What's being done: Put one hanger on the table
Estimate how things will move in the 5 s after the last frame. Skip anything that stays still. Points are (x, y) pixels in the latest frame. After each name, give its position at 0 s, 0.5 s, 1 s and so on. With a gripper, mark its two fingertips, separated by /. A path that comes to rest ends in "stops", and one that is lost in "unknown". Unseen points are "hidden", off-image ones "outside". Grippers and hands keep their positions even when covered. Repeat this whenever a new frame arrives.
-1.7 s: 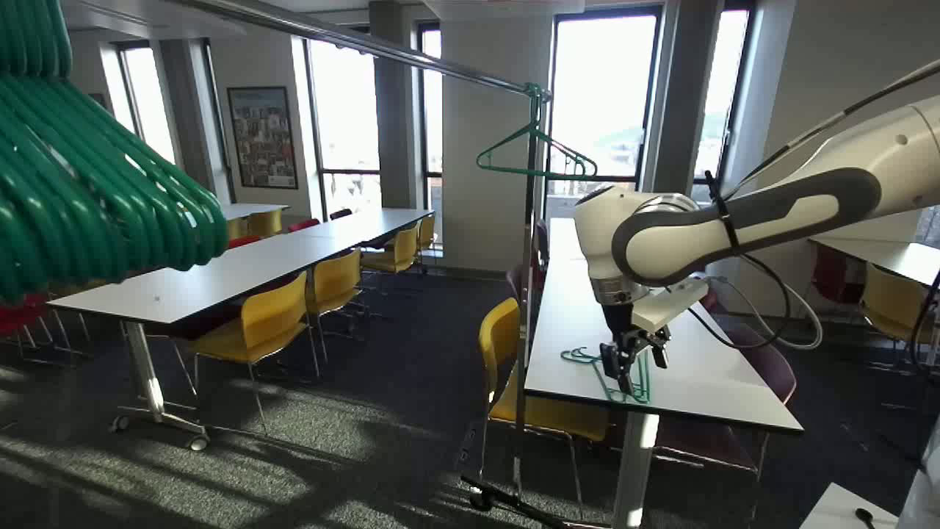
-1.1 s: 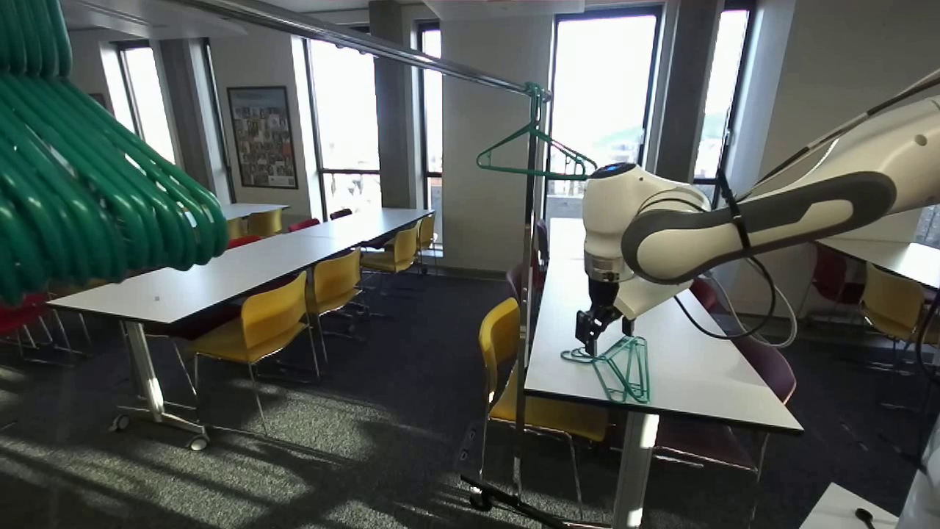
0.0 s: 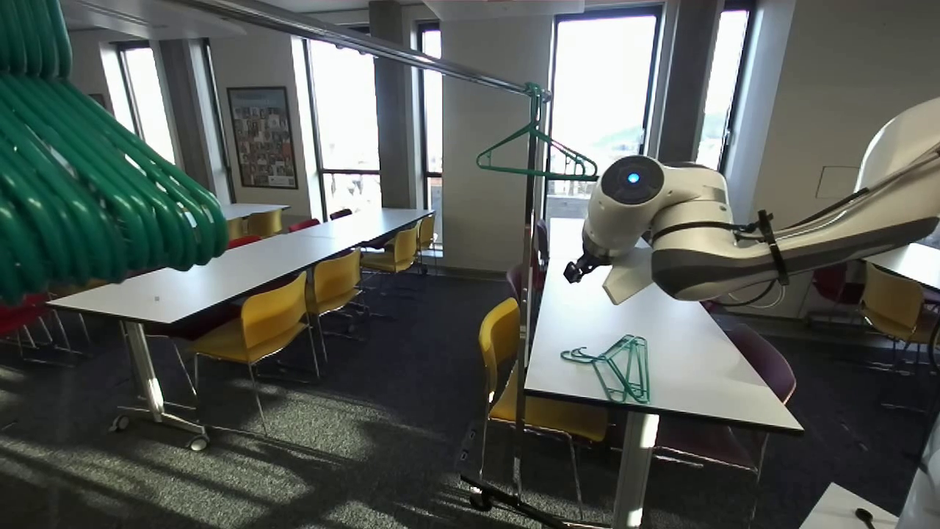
gripper: (610, 255)/(575, 277) (611, 271)/(575, 290) (611, 272)/(575, 290) (600, 271)/(563, 282) (593, 230)/(559, 235) (589, 194)/(555, 203) (587, 199)/(554, 208) (594, 182)/(560, 193) (599, 183)/(565, 189) (588, 187)/(555, 186) (582, 176)/(549, 177)

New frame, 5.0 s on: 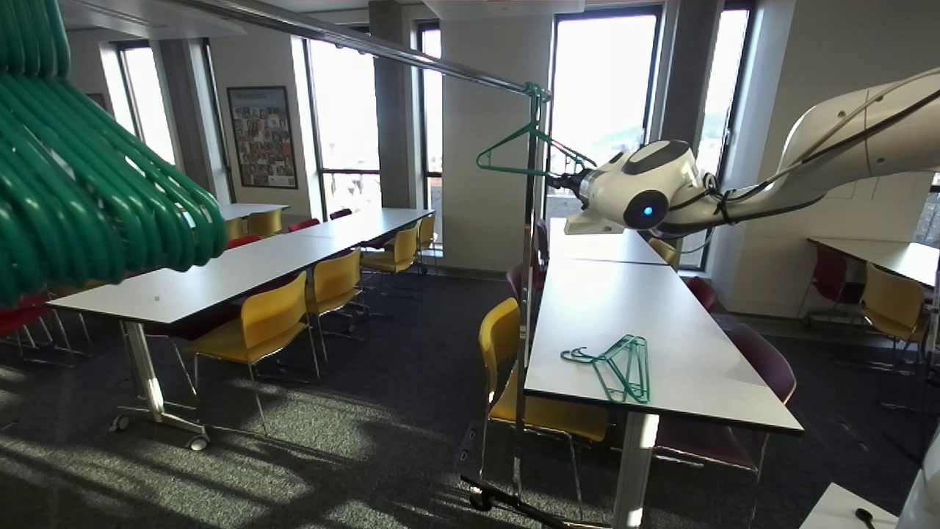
green plastic hanger: (535, 148) (535, 148) (535, 148) (535, 148) (534, 148) (533, 148) (532, 147) (532, 147) (527, 140) (520, 126) (521, 126)
gripper: (582, 176)/(549, 177) (576, 175)/(551, 175) (563, 175)/(558, 175) (568, 175)/(550, 175) (572, 177)/(539, 178) (564, 178)/(536, 179) (553, 178)/(543, 179) (550, 179)/(547, 179) (553, 165)/(550, 165) (546, 156)/(543, 156) (545, 161)/(542, 161)

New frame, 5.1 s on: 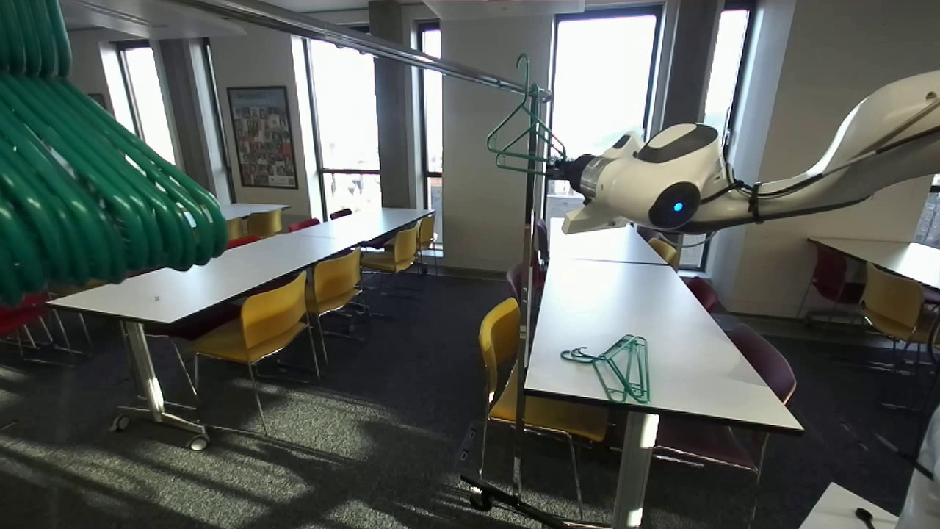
green plastic hanger: (524, 128) (541, 137) (546, 147) (541, 160) (541, 196) (545, 244) (555, 279) (579, 292) (578, 269) (577, 246) (575, 245)
gripper: (551, 162)/(548, 162) (573, 167)/(569, 167) (578, 173)/(574, 173) (569, 188)/(566, 188) (570, 205)/(567, 205) (575, 250)/(572, 250) (578, 273)/(575, 273) (611, 286)/(608, 287) (637, 261)/(635, 263) (627, 248)/(625, 251) (608, 256)/(607, 259)

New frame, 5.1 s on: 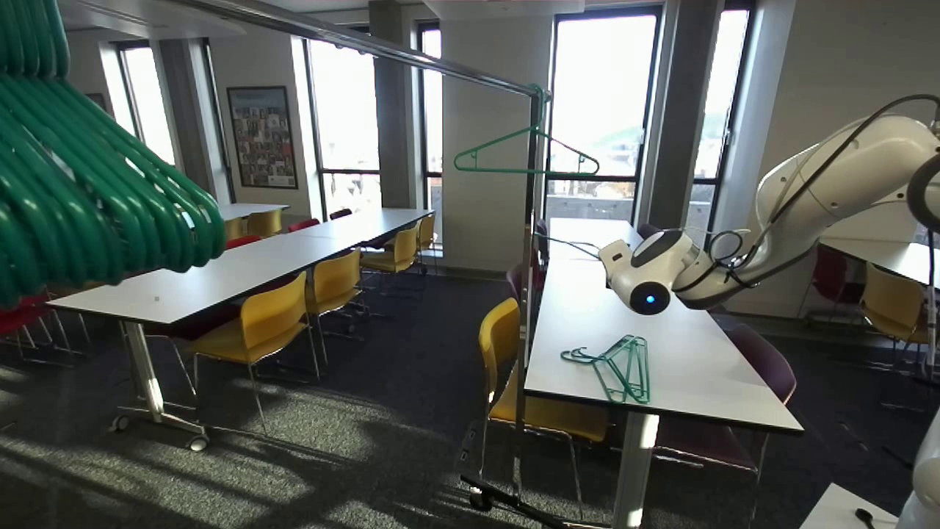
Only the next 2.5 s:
green plastic hanger: (574, 247) (578, 258) (576, 275) (574, 278) (575, 296) (576, 323)
gripper: (608, 258)/(608, 260) (617, 270)/(617, 272) (616, 289)/(615, 292) (615, 292)/(615, 294) (611, 304)/(610, 306) (612, 342)/(612, 345)

